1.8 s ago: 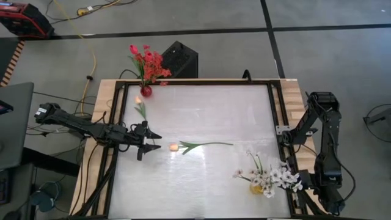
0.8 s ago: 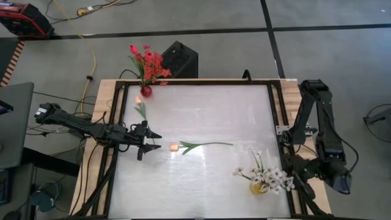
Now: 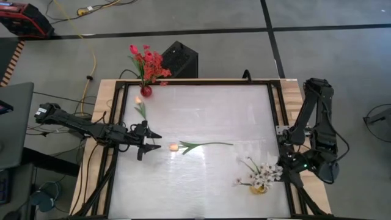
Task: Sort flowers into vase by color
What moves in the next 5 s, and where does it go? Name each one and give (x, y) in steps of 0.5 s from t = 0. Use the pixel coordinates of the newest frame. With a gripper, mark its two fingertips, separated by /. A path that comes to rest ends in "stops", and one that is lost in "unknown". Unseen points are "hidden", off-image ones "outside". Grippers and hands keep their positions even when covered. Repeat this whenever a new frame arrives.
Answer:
robot's left gripper: (162, 138)/(161, 146) (162, 138)/(161, 146) (162, 138)/(161, 147) (162, 138)/(161, 147) (162, 138)/(161, 147) (162, 138)/(161, 147) (163, 140)/(163, 148) (164, 145)/(163, 154) stops
robot's right gripper: (269, 179)/(267, 173) (275, 190)/(273, 182) (287, 185)/(285, 175) (279, 164)/(281, 155) (262, 144)/(268, 138) (248, 126)/(255, 121) (223, 124)/(228, 117) (210, 134)/(213, 126) (209, 146)/(212, 139) (206, 146)/(208, 139) (206, 150)/(207, 144)

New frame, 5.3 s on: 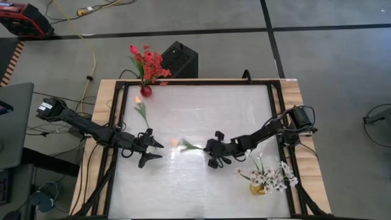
peach tulip: (196, 148) (190, 136) (185, 139) (182, 148) (183, 154) (183, 157) (182, 154) (182, 157) (217, 194) (241, 189) (241, 190)
robot's left gripper: (164, 148)/(163, 157) (167, 151)/(164, 160) (180, 154)/(178, 164) (195, 149)/(195, 159) (201, 155)/(201, 166) (203, 160)/(203, 160) (197, 153)/(197, 153) (197, 160)/(197, 160) (236, 195)/(236, 195) (252, 189)/(252, 189) (254, 189)/(254, 189)
robot's right gripper: (207, 151)/(207, 150) (203, 140)/(203, 140) (191, 143)/(191, 143) (191, 154)/(191, 154) (192, 157)/(192, 157) (193, 160)/(193, 158) (195, 156)/(196, 149) (234, 127)/(239, 122) (242, 124)/(247, 121) (244, 129)/(248, 125) (245, 130)/(248, 125)

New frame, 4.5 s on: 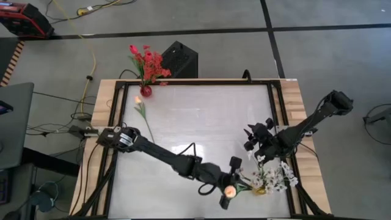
peach tulip: (241, 189) (241, 190) (240, 191) (240, 192) (241, 191) (243, 189) (246, 187) stops
yellow glass vase: (258, 188) (259, 188) (259, 188) (260, 188) (260, 188) (260, 188) (258, 186) (253, 183) stops
robot's left gripper: (252, 189)/(252, 189) (254, 189)/(254, 189) (255, 190)/(255, 190) (257, 188)/(257, 188) (258, 188)/(258, 188) (259, 184)/(259, 184) (258, 182)/(258, 182) (253, 181)/(253, 181) stops
robot's right gripper: (244, 129)/(248, 125) (245, 130)/(248, 125) (245, 133)/(248, 128) (245, 133)/(248, 128) (244, 134)/(247, 129) (244, 135)/(247, 130) (245, 134)/(247, 129) (252, 138)/(255, 134) (267, 152)/(268, 148) (280, 171)/(280, 170) (281, 190)/(281, 189)

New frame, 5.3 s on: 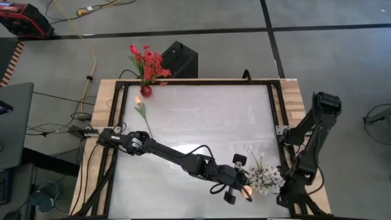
peach tulip: (248, 186) (247, 187) (247, 185) (247, 182) (247, 180) (247, 180) (243, 182) stops
yellow glass vase: (251, 183) (249, 183) (247, 180) (245, 177) (243, 175) stops
white blossom sprigs: (262, 177) (258, 178) (255, 172) (253, 165) (250, 159) stops
robot's left gripper: (252, 182)/(252, 182) (252, 183)/(252, 183) (249, 180)/(249, 180) (249, 176)/(249, 176) (249, 174)/(249, 174) (248, 173)/(248, 175) (243, 167)/(241, 175) (223, 164)/(221, 171) (188, 154)/(187, 162) (151, 117)/(156, 122) (139, 119)/(145, 119)
robot's right gripper: (273, 194)/(273, 194) (261, 194)/(261, 193) (253, 186)/(253, 186) (249, 184)/(249, 183) stops

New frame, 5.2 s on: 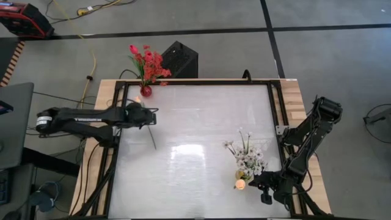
peach tulip: (242, 180) (242, 180) (242, 180) (242, 180) (242, 180) (242, 180) (242, 180) (236, 174) (225, 163) stops
peach tulip: (145, 119) (146, 119) (148, 120) (155, 123) (176, 128) (191, 133) (195, 152) (201, 162) (203, 160) (203, 161) (207, 153)
yellow glass vase: (243, 175) (243, 175) (243, 175) (243, 175) (243, 175) (243, 175) (243, 175) (237, 169) (227, 159) stops
white blossom sprigs: (247, 158) (247, 158) (247, 158) (247, 158) (247, 158) (247, 158) (246, 158) (238, 153) (224, 142) stops
robot's left gripper: (143, 118)/(148, 118) (144, 122)/(150, 122) (147, 124)/(148, 124) (153, 127)/(153, 127) (177, 132)/(177, 132) (193, 142)/(193, 142) (204, 167)/(204, 167) (207, 165)/(207, 165) (210, 158)/(210, 158) (209, 167)/(209, 167) (204, 164)/(204, 164)
robot's right gripper: (248, 184)/(248, 184) (248, 184)/(248, 184) (248, 184)/(248, 184) (249, 185)/(249, 184) (249, 185)/(249, 184) (248, 184)/(248, 183) (247, 182)/(247, 182) (242, 171)/(242, 171) (237, 170)/(237, 169) stops

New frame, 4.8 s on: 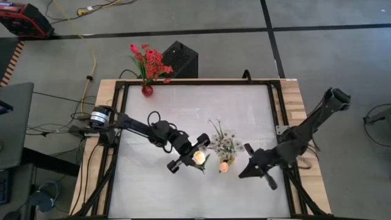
peach tulip: (201, 160) (216, 143) (217, 137) (218, 132) (218, 126) (239, 118) (280, 117) (258, 121) (255, 137) stops
robot's left gripper: (202, 170)/(202, 170) (211, 146)/(211, 146) (213, 136)/(213, 136) (214, 131)/(214, 131) (214, 127)/(214, 127) (205, 127)/(204, 134) (185, 134)/(183, 143) (207, 141)/(205, 148) (217, 149)/(213, 158) (229, 146)/(224, 160) (233, 149)/(229, 162)
robot's right gripper: (239, 177)/(239, 176) (227, 141)/(227, 139) (220, 139)/(218, 129) (216, 137)/(214, 124) (210, 132)/(209, 125) (227, 121)/(227, 120) (262, 126)/(261, 125) (252, 128)/(252, 127) (248, 142)/(248, 141) (248, 146)/(248, 145) (248, 146)/(248, 146)

